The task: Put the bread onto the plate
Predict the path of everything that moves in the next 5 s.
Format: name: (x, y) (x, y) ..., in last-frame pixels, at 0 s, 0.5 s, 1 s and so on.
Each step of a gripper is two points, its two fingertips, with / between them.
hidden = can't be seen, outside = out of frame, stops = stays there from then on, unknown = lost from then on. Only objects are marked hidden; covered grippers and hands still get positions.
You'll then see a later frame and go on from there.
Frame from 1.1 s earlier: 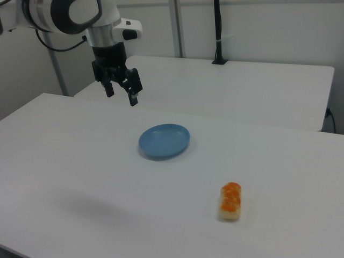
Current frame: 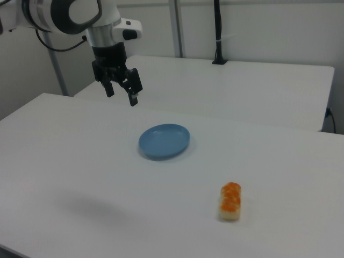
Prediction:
orange-topped bread roll: (230, 201) (230, 201) (230, 201) (230, 201) (230, 201) (230, 201) (230, 201) (230, 201) (229, 198) (217, 172) (202, 151)
gripper: (134, 104)/(112, 96) (134, 104)/(112, 96) (135, 104)/(113, 96) (135, 104)/(114, 97) (147, 109)/(125, 102) (191, 125)/(165, 120) (228, 159)/(198, 158) (239, 185)/(208, 187) (245, 204)/(218, 203) (235, 197)/(222, 195) (201, 145)/(190, 143)

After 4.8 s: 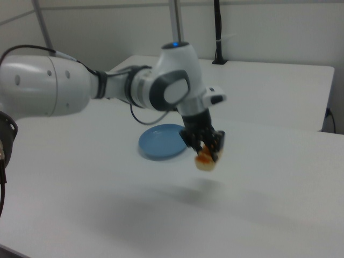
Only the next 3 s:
orange-topped bread roll: (209, 154) (189, 146) (170, 137) (167, 138) stops
gripper: (217, 162)/(204, 160) (176, 132)/(167, 129) (162, 135)/(154, 132) (170, 143)/(161, 141) (177, 134)/(161, 129) (173, 107)/(160, 98) (145, 97)/(134, 86)

